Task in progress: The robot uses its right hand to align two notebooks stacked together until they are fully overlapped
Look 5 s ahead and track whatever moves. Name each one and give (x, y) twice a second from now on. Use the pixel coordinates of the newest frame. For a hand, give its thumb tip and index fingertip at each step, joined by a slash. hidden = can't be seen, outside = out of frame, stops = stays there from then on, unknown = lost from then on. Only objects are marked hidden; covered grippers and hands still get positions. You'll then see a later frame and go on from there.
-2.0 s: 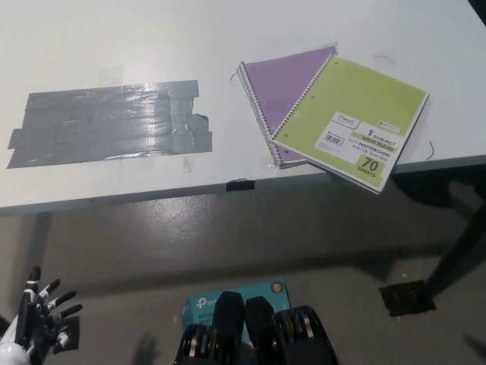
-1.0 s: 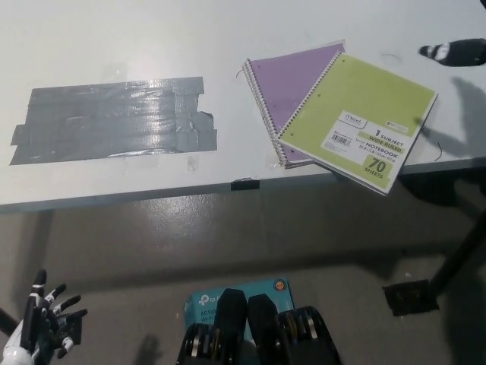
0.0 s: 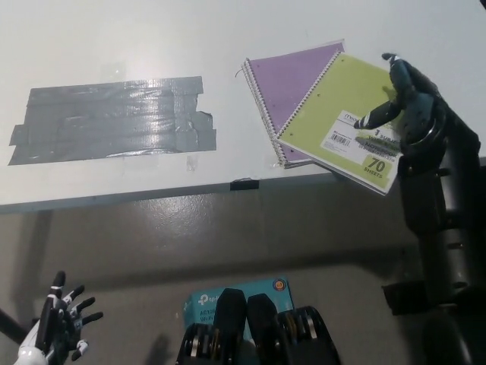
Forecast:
green spiral notebook: (359, 117) (359, 117) (357, 114) (357, 112) (361, 112) (359, 114) (349, 118) (349, 118) (338, 109) (329, 105) (324, 105)
left robot hand: (62, 272)/(83, 287) (66, 273)/(87, 288) (72, 274)/(93, 289) (79, 273)/(99, 288) (81, 272)/(102, 287) (82, 272)/(104, 287) (84, 272)/(106, 286) (87, 271)/(109, 286) (95, 270)/(116, 285) (101, 269)/(122, 283) (106, 269)/(126, 283)
right robot hand: (355, 125)/(383, 56) (333, 138)/(355, 68) (323, 148)/(353, 103) (320, 144)/(334, 112) (325, 144)/(337, 115) (327, 150)/(336, 123) (336, 163)/(330, 134) (352, 166)/(338, 136) (352, 158)/(333, 127) (349, 154)/(327, 123) (346, 154)/(324, 123)

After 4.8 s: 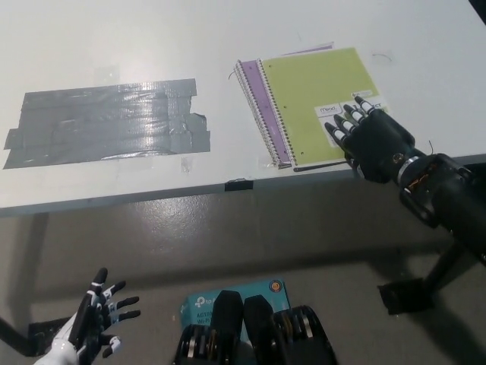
green spiral notebook: (327, 105) (321, 104) (304, 100) (306, 99) (307, 103) (309, 109) (315, 108) (311, 107) stops
left robot hand: (104, 269)/(125, 283) (109, 269)/(129, 283) (112, 269)/(131, 284) (114, 271)/(134, 284) (112, 294)/(130, 307) (108, 319)/(127, 332) (109, 323)/(128, 335) (108, 326)/(127, 339) (108, 329)/(126, 341) (111, 330)/(129, 341) (117, 330)/(134, 341)
right robot hand: (348, 154)/(326, 124) (343, 154)/(321, 122) (325, 154)/(301, 124) (327, 154)/(304, 123) (326, 160)/(302, 129) (306, 157)/(283, 122) (330, 157)/(308, 100) (315, 156)/(292, 93) (317, 105)/(292, 32) (292, 98)/(312, 13) (301, 139)/(352, 80)

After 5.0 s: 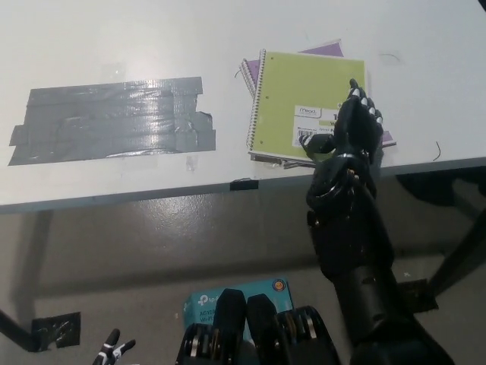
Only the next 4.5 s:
green spiral notebook: (310, 106) (314, 106) (328, 108) (335, 114) (333, 114) (325, 107) (320, 106) (320, 106) (325, 106) (326, 106)
left robot hand: (117, 330)/(134, 341) (121, 329)/(138, 340) (121, 328)/(138, 339) (121, 328)/(138, 338) (122, 327)/(139, 337) (125, 322)/(142, 333) (129, 320)/(146, 331) (131, 320)/(148, 330) (127, 328)/(143, 340) (125, 347)/(140, 359)
right robot hand: (301, 139)/(352, 80) (306, 142)/(335, 102) (337, 143)/(347, 110) (342, 153)/(339, 121) (338, 154)/(330, 123) (336, 144)/(327, 114) (330, 146)/(313, 116) (327, 146)/(310, 116) (333, 134)/(312, 92) (336, 52)/(324, 17)

